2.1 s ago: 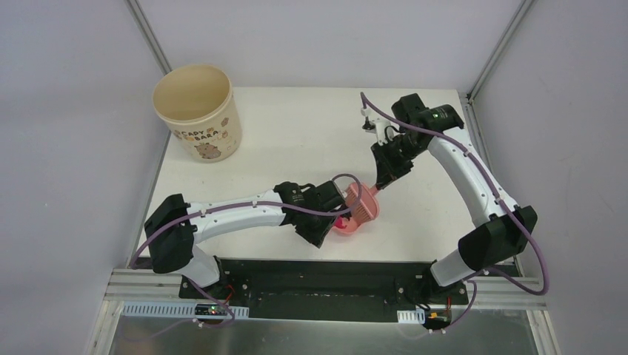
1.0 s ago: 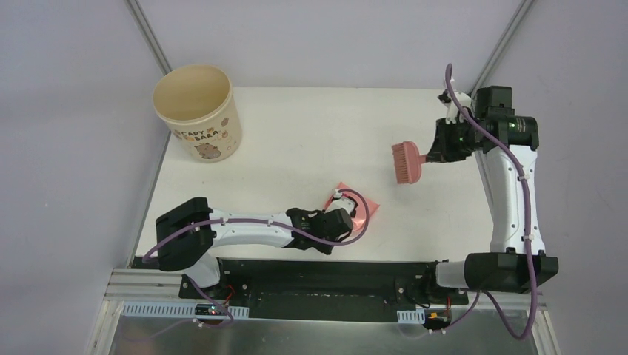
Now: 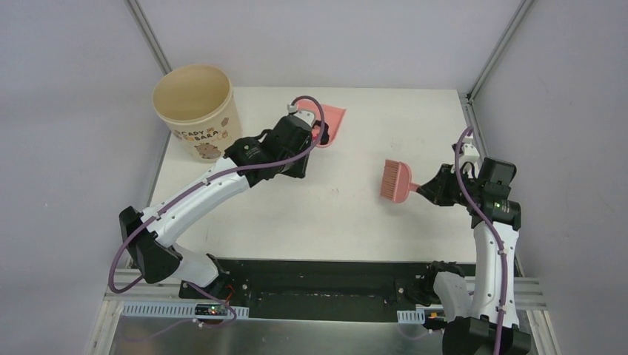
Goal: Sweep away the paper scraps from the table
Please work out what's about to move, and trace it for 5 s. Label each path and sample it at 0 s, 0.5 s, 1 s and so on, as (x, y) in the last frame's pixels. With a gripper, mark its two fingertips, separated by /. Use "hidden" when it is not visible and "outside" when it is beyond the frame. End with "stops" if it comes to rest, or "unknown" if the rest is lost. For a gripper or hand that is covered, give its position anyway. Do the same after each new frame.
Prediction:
pink dustpan: (320, 126) (288, 96) (245, 75) (232, 75) (220, 75) (209, 70) (206, 70) (205, 71) (231, 72) (267, 111) (298, 176)
pink hand brush: (398, 182) (396, 181) (395, 180) (394, 180) (394, 180) (394, 180) (394, 180) (394, 180) (394, 180) (389, 182) (370, 197)
magenta paper scrap: hidden (287, 104) (243, 87) (228, 87) (214, 87) (206, 88) hidden hidden hidden hidden hidden
black paper scrap: (322, 131) (292, 100) (247, 77) (230, 78) (215, 79) (204, 81) hidden hidden hidden hidden hidden
robot's left gripper: (297, 165)/(304, 167) (273, 133)/(281, 134) (247, 117)/(254, 116) (235, 120)/(240, 116) (234, 112)/(236, 107) (232, 100)/(230, 96) (229, 96)/(225, 92) (229, 97)/(225, 92) (238, 97)/(236, 93) (269, 159)/(272, 156) (270, 205)/(276, 205)
robot's right gripper: (419, 189)/(420, 189) (418, 187)/(419, 187) (417, 187)/(418, 187) (417, 187)/(418, 187) (417, 187)/(418, 187) (417, 187)/(417, 187) (417, 187)/(417, 187) (417, 188)/(417, 188) (417, 188)/(417, 188) (416, 188)/(417, 188) (390, 184)/(391, 184)

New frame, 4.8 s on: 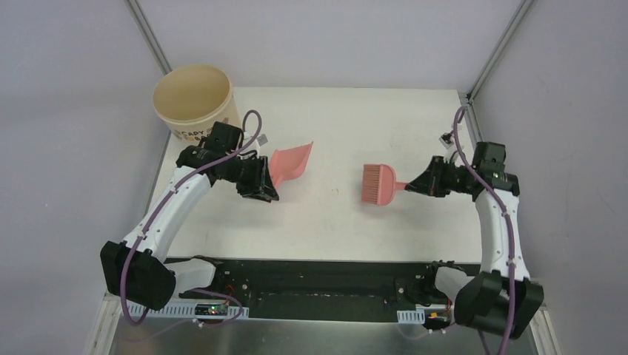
pink dustpan: (289, 166) (312, 190) (322, 201) stops
pink hand brush: (382, 185) (352, 214) (355, 234) stops
robot's left gripper: (273, 196)/(278, 196) (286, 214)/(292, 215) (295, 220)/(301, 223) (299, 222)/(306, 226) (298, 198)/(315, 209) (265, 158)/(293, 161) (269, 160)/(296, 164) stops
robot's right gripper: (406, 186)/(407, 186) (380, 198)/(380, 198) (378, 214)/(379, 215) (378, 208)/(390, 210) (393, 184)/(415, 184) (402, 173)/(427, 171) (408, 169)/(433, 168) (413, 168)/(439, 167) stops

